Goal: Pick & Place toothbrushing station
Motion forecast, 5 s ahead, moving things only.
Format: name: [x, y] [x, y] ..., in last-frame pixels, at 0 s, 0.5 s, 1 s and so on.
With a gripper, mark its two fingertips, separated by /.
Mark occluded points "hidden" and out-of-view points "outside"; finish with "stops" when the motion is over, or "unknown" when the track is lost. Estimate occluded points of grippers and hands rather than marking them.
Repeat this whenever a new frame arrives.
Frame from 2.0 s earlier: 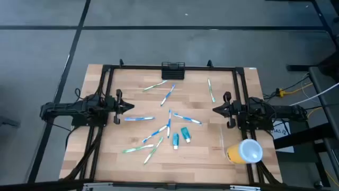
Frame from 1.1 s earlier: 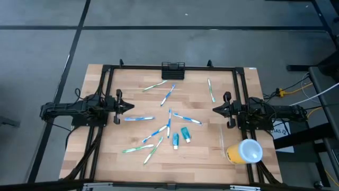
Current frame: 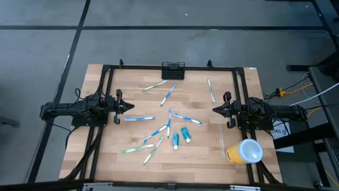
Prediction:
robot's left gripper: [135, 106]/[135, 107] [135, 106]/[135, 107] [133, 100]/[133, 100] [120, 80]/[121, 80] [118, 87]/[118, 87] [93, 79]/[93, 80] [122, 59]/[122, 60] [130, 67]/[130, 67] [130, 83]/[130, 84] [126, 89]/[127, 91] [117, 90]/[117, 91]
robot's right gripper: [213, 110]/[213, 110] [213, 110]/[213, 110] [215, 99]/[215, 99] [224, 95]/[223, 94] [247, 97]/[246, 96] [268, 100]/[268, 99] [242, 99]/[242, 98] [237, 119]/[237, 118] [221, 102]/[221, 102] [217, 101]/[215, 98] [216, 100]/[212, 95]

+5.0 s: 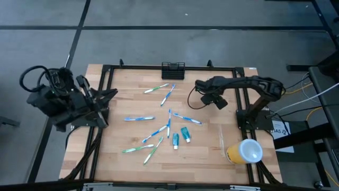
green and white toothbrush: hidden hidden hidden hidden hidden hidden hidden hidden hidden [188, 66] [204, 73]
robot's right gripper: [216, 100]/[212, 95] [212, 102]/[209, 98] [196, 97]/[195, 92] [214, 102]/[212, 98] [208, 102]/[205, 98] [207, 100]/[206, 99] [204, 102]/[203, 101] [171, 93]/[171, 93] [172, 64]/[172, 64] [181, 52]/[181, 52] [182, 58]/[182, 58]

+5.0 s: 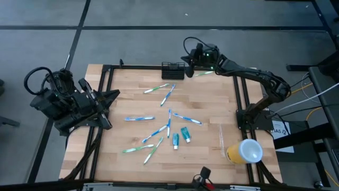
green and white toothbrush: [204, 73] [203, 75] hidden hidden hidden hidden [208, 77] [204, 76] [188, 71] [182, 64] [179, 57]
robot's left gripper: [119, 91]/[120, 91] [119, 96]/[120, 97] [124, 104]/[124, 105] [125, 105]/[125, 106] [124, 104]/[125, 105] [125, 101]/[126, 102] [125, 101]/[126, 102] [125, 103]/[125, 104] [123, 105]/[124, 106] stops
robot's right gripper: [182, 58]/[182, 58] [194, 79]/[195, 76] [195, 84]/[195, 78] [192, 81]/[192, 77] [193, 78]/[193, 74] [192, 80]/[192, 77] [192, 79]/[192, 78] [186, 75]/[187, 75] [178, 63]/[178, 63] [175, 51]/[175, 51] [176, 45]/[176, 45]

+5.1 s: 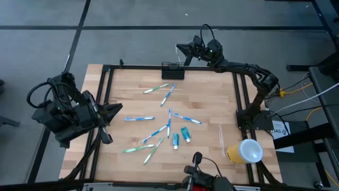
green and white toothbrush: [178, 55] [178, 56] [180, 59] [182, 61] [182, 62] stops
robot's right gripper: [177, 45]/[177, 45] [176, 48]/[176, 48] [182, 49]/[182, 49] [183, 52]/[183, 52] [183, 53]/[183, 53] [182, 55]/[182, 55] [180, 53]/[180, 53] [181, 52]/[181, 52] [180, 53]/[181, 52] [177, 62]/[176, 60] [181, 97]/[182, 95]

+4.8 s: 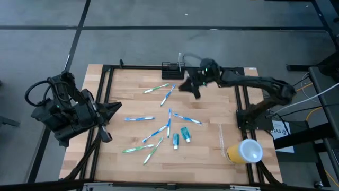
blue and white toothbrush: [188, 119] [188, 119] [188, 119] [188, 119] [188, 119] [188, 119] [188, 118] [189, 118] [165, 91] [161, 70] [160, 59]
robot's left gripper: [121, 103]/[122, 104] [122, 100]/[123, 101] [119, 108]/[119, 109] [118, 113]/[118, 114] [118, 116]/[118, 117] [118, 117]/[118, 118] [118, 117]/[118, 118] [118, 117]/[118, 118] [119, 115]/[120, 116] [122, 110]/[122, 111] [125, 105]/[126, 106]
robot's right gripper: [179, 91]/[179, 89] [173, 96]/[175, 96] [186, 125]/[186, 122] [177, 124]/[178, 121] [178, 123]/[178, 120] [175, 113]/[175, 110] [176, 117]/[176, 114] [176, 114]/[176, 114] [157, 86]/[157, 86] [161, 52]/[161, 52] [161, 49]/[161, 49]

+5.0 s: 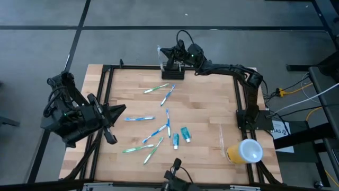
robot's right gripper: [161, 49]/[161, 49] [162, 48]/[162, 48] [162, 46]/[162, 46] [164, 43]/[164, 43] [164, 45]/[164, 45] [164, 45]/[164, 45] [164, 45]/[164, 45] [162, 50]/[162, 50] [161, 53]/[161, 53] stops

